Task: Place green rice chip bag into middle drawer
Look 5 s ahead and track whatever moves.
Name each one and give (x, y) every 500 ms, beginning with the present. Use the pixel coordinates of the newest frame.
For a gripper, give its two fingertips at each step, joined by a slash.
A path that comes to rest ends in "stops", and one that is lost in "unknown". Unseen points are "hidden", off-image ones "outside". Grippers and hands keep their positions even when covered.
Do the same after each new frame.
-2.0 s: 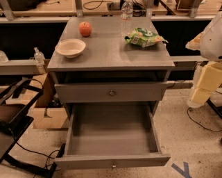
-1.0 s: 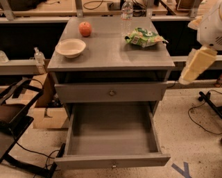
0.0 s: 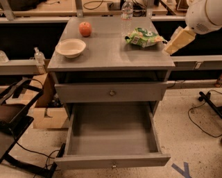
robot gripper: (165, 54)/(166, 50) (150, 51)/(150, 46) (134, 48)/(135, 43) (124, 46)/(125, 40) (125, 43)/(126, 37) (128, 47)/(129, 40) (131, 51)/(132, 42) (133, 48)/(134, 42) (134, 46)/(134, 41) (134, 44)/(135, 40) (135, 42)/(136, 40)

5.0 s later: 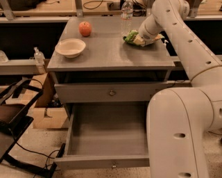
green rice chip bag: (143, 38) (151, 34) (159, 30) (165, 36) (169, 51) (172, 63) (167, 76) (157, 96) (146, 112) (136, 123) (127, 132)
robot gripper: (135, 42)/(136, 40) (143, 36)/(144, 33) (151, 30)/(152, 26) (157, 36)/(158, 32) (160, 50)/(162, 46) (162, 62)/(163, 57) (157, 74)/(158, 70) (148, 93)/(149, 89) (140, 108)/(141, 105) (131, 119)/(133, 116) (122, 128)/(123, 126)

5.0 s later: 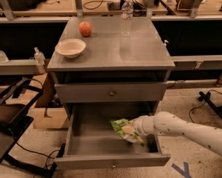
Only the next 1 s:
green rice chip bag: (127, 132) (123, 132) (122, 132)
robot gripper: (122, 128)/(123, 126) (117, 129)/(119, 126) (116, 130)/(118, 126)

